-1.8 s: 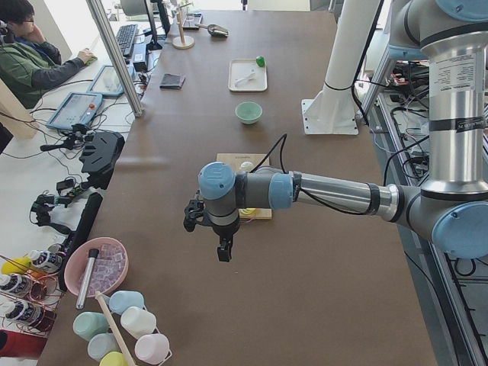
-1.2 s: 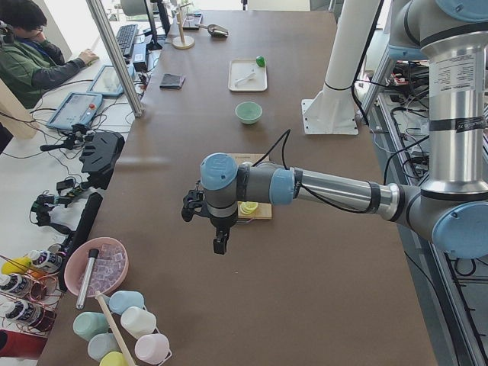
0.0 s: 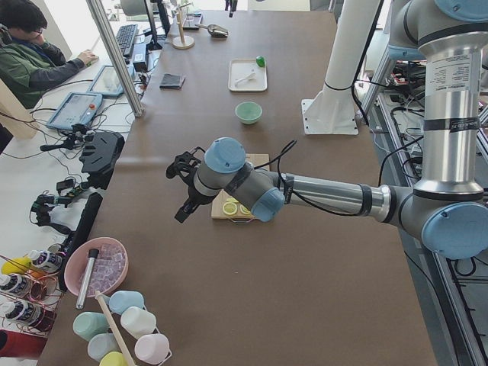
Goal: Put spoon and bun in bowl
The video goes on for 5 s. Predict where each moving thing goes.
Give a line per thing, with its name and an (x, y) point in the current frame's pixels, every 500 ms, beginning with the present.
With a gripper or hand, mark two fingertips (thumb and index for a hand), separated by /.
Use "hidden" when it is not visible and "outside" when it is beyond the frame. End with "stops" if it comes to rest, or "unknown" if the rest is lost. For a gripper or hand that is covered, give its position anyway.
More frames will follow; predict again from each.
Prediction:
white spoon: (246, 78) (246, 78) (246, 78) (246, 78) (246, 78) (246, 78) (246, 80) (246, 86) (246, 100) (244, 107) (243, 111)
robot's left gripper: (182, 218)/(200, 199) (197, 201)/(212, 182) (203, 192)/(218, 174) stops
robot's right gripper: (229, 16)/(225, 10) (234, 36)/(230, 31) (237, 60)/(230, 53) (241, 75)/(234, 67) (242, 79)/(236, 72) (239, 80)/(236, 76) (238, 79)/(237, 78) (238, 83)/(238, 82) (236, 94)/(238, 92) (233, 101)/(235, 100) (228, 95)/(234, 91)

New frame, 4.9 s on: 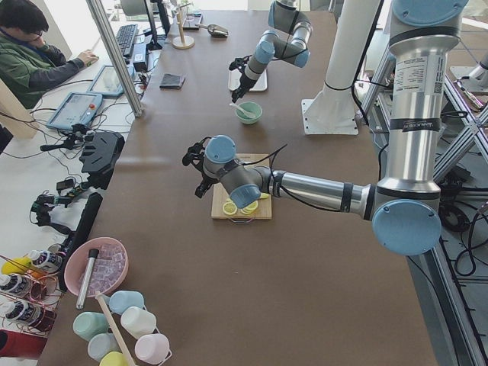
white bun: hidden hidden hidden hidden (244, 172) (239, 149) (237, 126) (250, 112) (249, 113) stops
robot's left gripper: (202, 193)/(216, 176) (208, 177)/(219, 159) (224, 172)/(235, 157) (236, 174)/(247, 161) (239, 172)/(242, 167) (233, 156)/(235, 154) (235, 122)/(236, 120) (247, 101)/(248, 99) (244, 105)/(249, 93) (236, 117)/(243, 101) (222, 146)/(231, 129)
robot's right gripper: (228, 96)/(234, 93) (223, 75)/(231, 67) (218, 48)/(222, 40) (217, 37)/(218, 31) (216, 30)/(216, 24) (216, 22)/(214, 15) (219, 14)/(217, 8) (221, 11)/(217, 6) (220, 10)/(217, 4) (228, 6)/(226, 0) (237, 10)/(236, 4)

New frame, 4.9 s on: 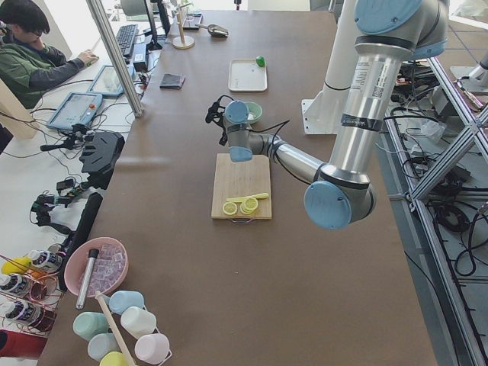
hand on the left: (30, 41)/(35, 35) (30, 41)/(35, 35) (29, 40)/(33, 32) (26, 39)/(29, 29) (23, 38)/(26, 26) (23, 38)/(26, 26) (24, 39)/(28, 29) (25, 41)/(31, 32) (25, 42)/(31, 34) stops
robot's left gripper: (223, 141)/(232, 125) (206, 194)/(220, 177) (195, 232)/(212, 212) (209, 281)/(223, 256) (221, 290)/(232, 262) (232, 271)/(240, 244) (238, 276)/(246, 248) (237, 271)/(246, 244) stops
robot's right gripper: (237, 9)/(235, 4) (239, 13)/(237, 8) (239, 16)/(237, 10) (240, 16)/(238, 11) (242, 16)/(241, 10) (246, 11)/(246, 5) (249, 6)/outside stops

